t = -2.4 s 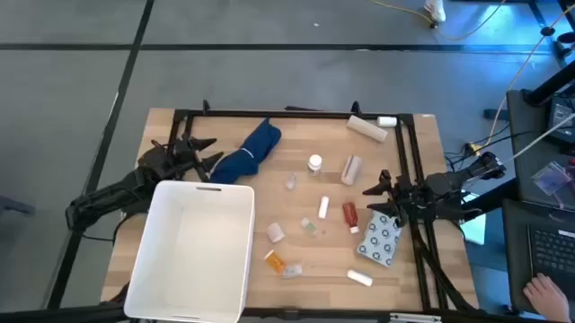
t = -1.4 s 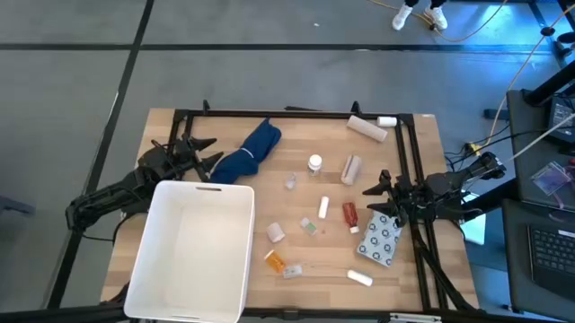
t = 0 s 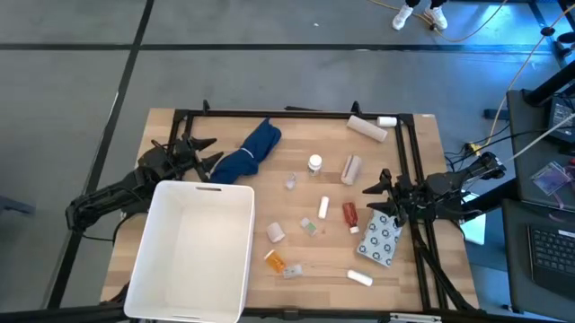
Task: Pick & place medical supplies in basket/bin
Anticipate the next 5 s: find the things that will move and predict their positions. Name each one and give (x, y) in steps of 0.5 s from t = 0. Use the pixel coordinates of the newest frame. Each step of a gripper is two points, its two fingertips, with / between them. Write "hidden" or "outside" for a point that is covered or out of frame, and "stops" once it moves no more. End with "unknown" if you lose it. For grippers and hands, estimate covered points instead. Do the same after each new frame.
robot's left gripper: (218, 141)/(225, 153) (218, 141)/(225, 153) (217, 139)/(224, 151) (218, 140)/(224, 152) (217, 139)/(224, 151) (195, 119)/(201, 132) (201, 104)/(206, 118) (275, 99)/(276, 112) (303, 131)/(308, 142) (292, 164)/(300, 173) (289, 175)/(297, 183)

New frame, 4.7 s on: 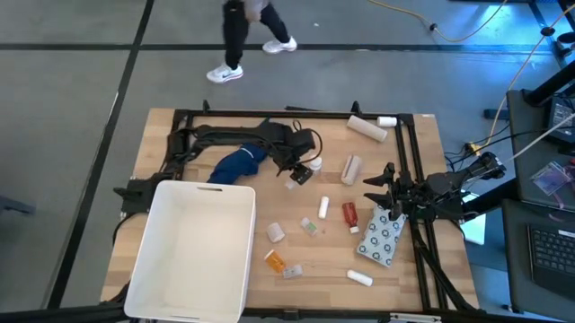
small clear bottle: (291, 181) (291, 181) (290, 181) (289, 181) (286, 179) hidden (252, 160) hidden hidden hidden hidden
robot's left gripper: (290, 170)/(299, 178) (288, 174)/(297, 182) (288, 174)/(297, 182) (287, 177)/(295, 183) (289, 173)/(295, 178) (285, 142)/(290, 149) (241, 174)/(248, 180) (225, 217)/(234, 220) (205, 228)/(215, 229) (194, 223)/(203, 224) (188, 215)/(197, 216)

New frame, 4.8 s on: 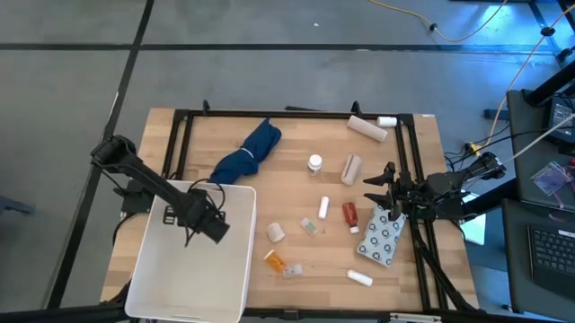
robot's left gripper: (191, 219)/(200, 220) (188, 213)/(197, 214) (187, 214)/(200, 215) (198, 204)/(211, 206) (231, 167)/(242, 171) (274, 152)/(283, 161) (294, 154)/(301, 163) (294, 151)/(301, 161) (294, 158)/(301, 169) stops
robot's right gripper: (364, 194)/(363, 181) (364, 194)/(363, 181) (364, 193)/(364, 180) (369, 189)/(367, 176) (368, 189)/(367, 176) (370, 188)/(368, 176) (373, 183)/(370, 172) (349, 172)/(353, 160) (326, 158)/(334, 146) (319, 160)/(330, 145) (309, 163)/(320, 149)

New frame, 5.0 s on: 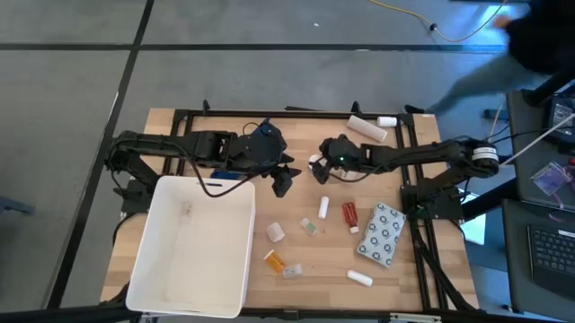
white pill bottle with label: (314, 165) (314, 165) (315, 164) (324, 156) (335, 159) (337, 163) (334, 166) (333, 166) (329, 168) (318, 174) (318, 174)
robot's left gripper: (294, 160)/(301, 171) (294, 160)/(301, 171) (294, 160)/(301, 171) (296, 164)/(300, 177) (319, 175)/(319, 190) (322, 166)/(325, 180) (324, 179)/(324, 196) (323, 183)/(324, 200) (320, 168)/(325, 192) (319, 169)/(326, 191) (320, 173)/(326, 187)
robot's right gripper: (309, 163)/(320, 149) (308, 165)/(317, 153) (308, 168)/(313, 160) (327, 151)/(330, 143) (355, 149)/(351, 137) (349, 163)/(345, 150) (346, 163)/(342, 150) (346, 163)/(342, 150) (343, 165)/(340, 152) (328, 174)/(326, 160) (328, 174)/(325, 161)

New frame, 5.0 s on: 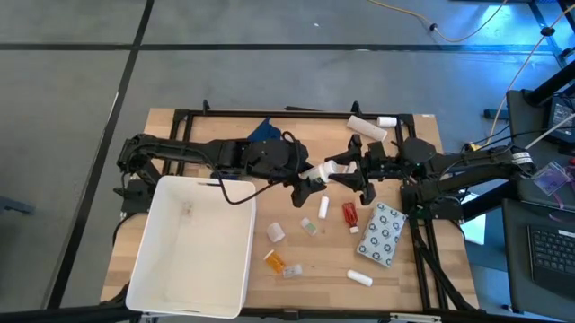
white pill bottle with label: (318, 174) (319, 175) (277, 185) hidden hidden hidden hidden hidden hidden hidden hidden
robot's left gripper: (320, 173)/(326, 187) (318, 176)/(323, 187) (272, 186)/(282, 194) (237, 213)/(250, 216) (210, 227)/(225, 227) (194, 220)/(209, 220) (191, 217)/(204, 217) stops
robot's right gripper: (328, 174)/(325, 161) (333, 179)/(328, 159) (349, 162)/(350, 139) (347, 162)/(349, 140) (345, 166)/(348, 143) (341, 168)/(344, 145) (335, 170)/(339, 149) (333, 171)/(337, 151) (338, 175)/(349, 162) (348, 182)/(363, 172) (347, 204)/(361, 195)

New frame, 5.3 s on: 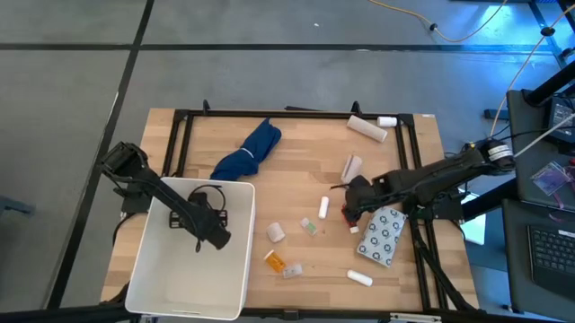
red bottle with white cap: (350, 217) (350, 217) (351, 217) (352, 216) (346, 210) (328, 183) (320, 161) (319, 157) (313, 160) (308, 160) (279, 164)
robot's left gripper: (191, 217)/(208, 217) (193, 216)/(210, 215) (198, 209)/(216, 209) (209, 212)/(227, 211) (220, 207)/(236, 207) (257, 177)/(270, 185) (301, 171)/(311, 186) (318, 157)/(327, 174) (320, 157)/(327, 169) (315, 162)/(320, 169) (281, 172)/(287, 177)
robot's right gripper: (348, 214)/(363, 204) (345, 217)/(357, 207) (342, 219)/(352, 208) (342, 215)/(350, 207) (341, 213)/(346, 206) (313, 176)/(316, 167) (322, 154)/(319, 142) (314, 158)/(311, 146) (310, 161)/(308, 147) (314, 172)/(309, 150) (325, 182)/(322, 156)

